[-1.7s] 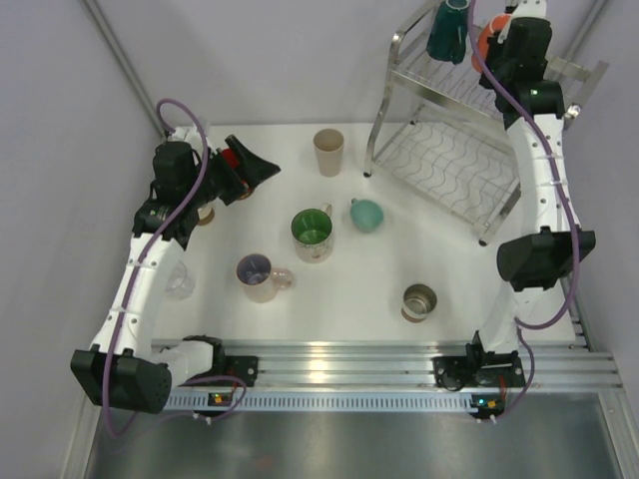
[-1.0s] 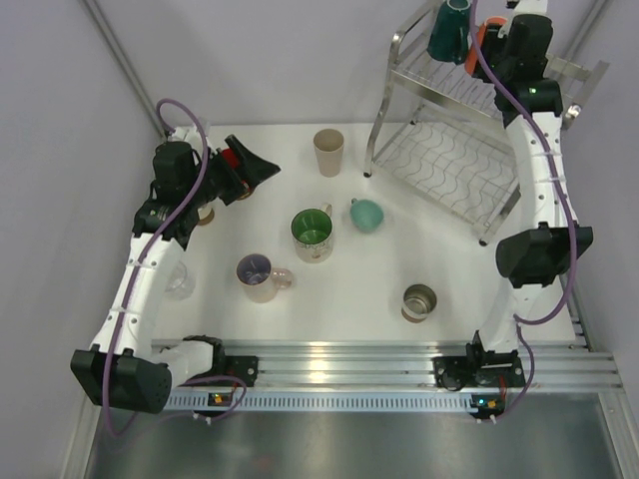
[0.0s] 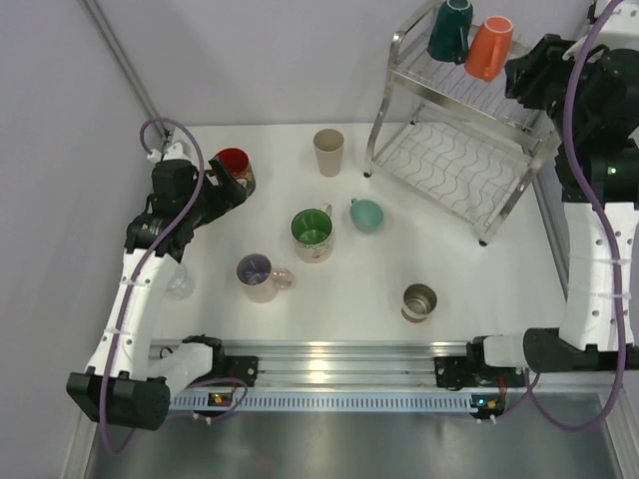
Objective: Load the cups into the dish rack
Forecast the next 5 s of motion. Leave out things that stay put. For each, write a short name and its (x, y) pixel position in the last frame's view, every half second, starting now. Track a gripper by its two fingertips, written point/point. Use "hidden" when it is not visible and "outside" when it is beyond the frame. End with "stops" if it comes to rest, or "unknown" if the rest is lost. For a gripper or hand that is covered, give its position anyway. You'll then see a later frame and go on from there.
cream cup with brown band: hidden hidden hidden hidden (201, 212) (199, 210) (197, 209) (197, 209) (198, 210) (200, 208) (229, 192)
robot's left gripper: (215, 208)/(245, 190) (221, 239)/(246, 225) (206, 221)/(234, 207) (198, 208)/(228, 200) (196, 204)/(219, 200) (200, 209)/(219, 207) (193, 205)/(213, 202) (196, 204)/(216, 202) (199, 207)/(215, 205) (207, 217)/(209, 217) (235, 172)/(236, 172)
robot's right gripper: (509, 62)/(532, 64) (448, 125)/(464, 124) (368, 178)/(381, 172) (369, 198)/(383, 191) (377, 196)/(392, 188) (381, 194)/(397, 186) (379, 196)/(394, 187) (381, 197)/(396, 188) (382, 198)/(398, 189) (381, 198)/(396, 189) (353, 204)/(376, 190)

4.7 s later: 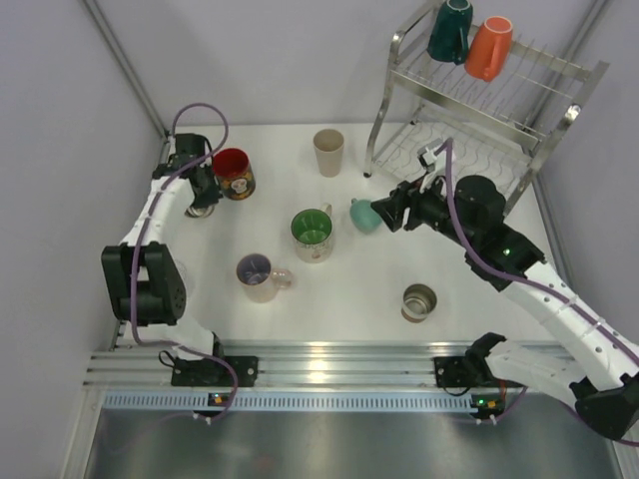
cream cup with brown band: (200, 205) (255, 181) (310, 158) (335, 153) (342, 155) (364, 147) (428, 77) (495, 60) (537, 62) (525, 70) (526, 66)
robot's left gripper: (211, 204)/(212, 204) (262, 154)/(262, 154) (310, 153)/(309, 152) (331, 157)/(331, 157) (337, 159)/(333, 158) (342, 163)/(327, 158) (331, 177)/(334, 173) (276, 180)/(305, 184) (270, 191)/(300, 196) stops
robot's right gripper: (372, 202)/(389, 192) (343, 194)/(363, 179) (327, 170)/(342, 160) (332, 154)/(344, 145) (341, 153)/(351, 146) (362, 144)/(374, 138) (414, 74)/(442, 70) (516, 47)/(553, 51) (532, 55)/(564, 61) (515, 64)/(545, 69) (514, 59)/(548, 65)

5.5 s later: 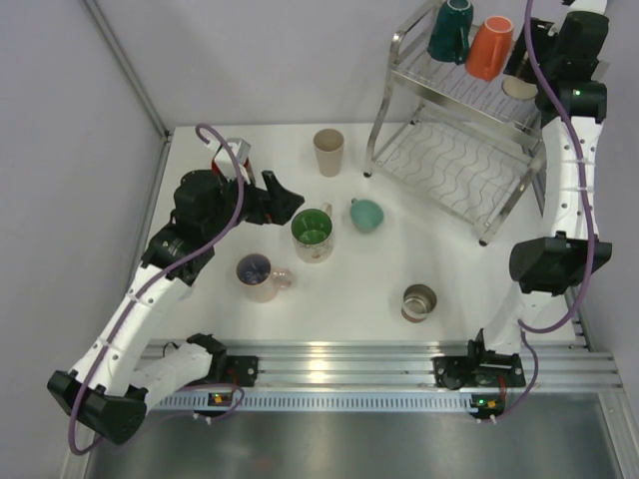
mint green teacup: (366, 215) (366, 215) (366, 215) (366, 215) (366, 215) (366, 215) hidden hidden hidden (373, 206) (371, 188)
robot's left gripper: (272, 194)/(302, 198) (272, 194)/(302, 198) (271, 194)/(301, 198) (270, 193)/(300, 197) (265, 192)/(296, 196) (264, 194)/(294, 198) (255, 191)/(287, 193) (249, 187)/(282, 189) (249, 187)/(282, 189) (253, 188)/(284, 191) (271, 183)/(300, 192)
robot's right gripper: (514, 58)/(549, 64) (509, 57)/(547, 64) (535, 45)/(580, 55) (458, 104)/(480, 102) (372, 178)/(383, 173) (366, 202)/(374, 198) (356, 224)/(364, 219) (357, 232)/(364, 227) (360, 226)/(361, 226) (363, 211)/(363, 210) (372, 189)/(372, 189)

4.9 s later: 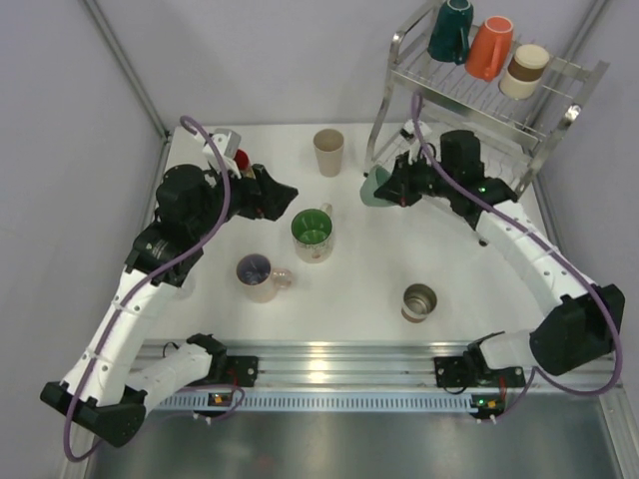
mint green teacup: (378, 187) (353, 194) (352, 202) (350, 206) (349, 199) (348, 191) (341, 193) (336, 199) (333, 210) stops
robot's left gripper: (267, 184)/(296, 190) (295, 184)/(317, 197) (312, 180)/(322, 188) (319, 185)/(325, 187) (296, 181)/(311, 206) (302, 179)/(314, 211) (320, 181)/(327, 212) (321, 187)/(326, 218) (314, 198)/(317, 226) (317, 211)/(318, 218) (316, 213)/(316, 218)
robot's right gripper: (374, 193)/(375, 193) (363, 199)/(363, 199) (369, 207)/(369, 207) (363, 206)/(363, 206) (364, 196)/(363, 196) (363, 182)/(363, 182) (352, 185)/(352, 185) (348, 191)/(348, 191) (345, 202)/(344, 202) (342, 204)/(342, 204) (352, 187)/(345, 197)

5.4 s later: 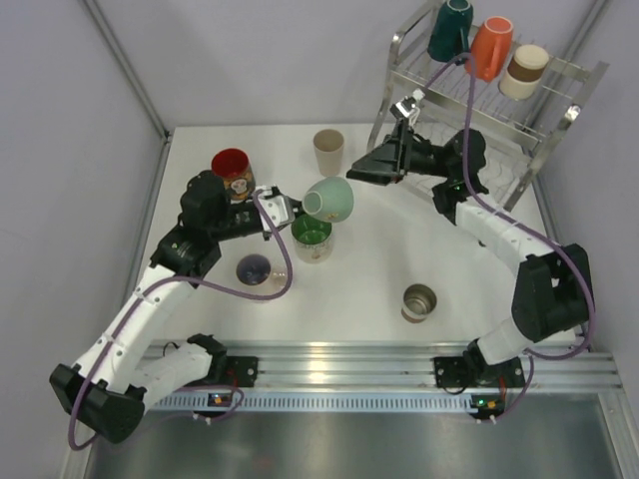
mint green teacup: (329, 200) (322, 179) (315, 158) (316, 156) (332, 183) (339, 207) (339, 216) (338, 219) (338, 222) (340, 223) (345, 218)
robot's left gripper: (310, 204)/(311, 209) (304, 179)/(307, 183) (305, 170)/(308, 171) (305, 169)/(309, 169) (316, 198)/(318, 201) (322, 214)/(322, 219) (323, 221)/(323, 226) (323, 225)/(323, 229) (320, 226)/(320, 231) (321, 222)/(321, 229) (319, 209)/(321, 231)
robot's right gripper: (352, 164)/(347, 171) (345, 163)/(365, 161) (329, 191)/(358, 171) (323, 199)/(356, 170) (359, 183)/(384, 149) (358, 222)/(361, 181) (338, 227)/(341, 187) (327, 238)/(330, 207) (326, 240)/(328, 212) (327, 238)/(331, 209) (332, 236)/(339, 209)

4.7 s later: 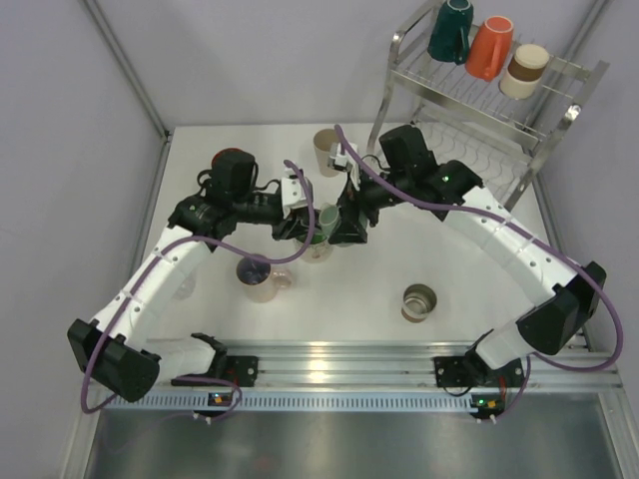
mint green teacup: (340, 223) (350, 215) (375, 177) (412, 118) hidden hidden hidden hidden hidden hidden hidden
robot's left gripper: (320, 217)/(321, 229) (316, 200)/(321, 237) (306, 174)/(325, 203) (286, 163)/(314, 186) (286, 168)/(314, 190) (283, 169)/(311, 192) stops
robot's right gripper: (329, 238)/(335, 210) (336, 231)/(344, 205) (350, 203)/(366, 183) (389, 119)/(422, 107) (497, 58)/(541, 66) (538, 56)/(579, 71) (542, 62)/(581, 77) (559, 65)/(598, 82) (552, 60)/(590, 75) (554, 57)/(591, 72) (558, 51)/(596, 64)

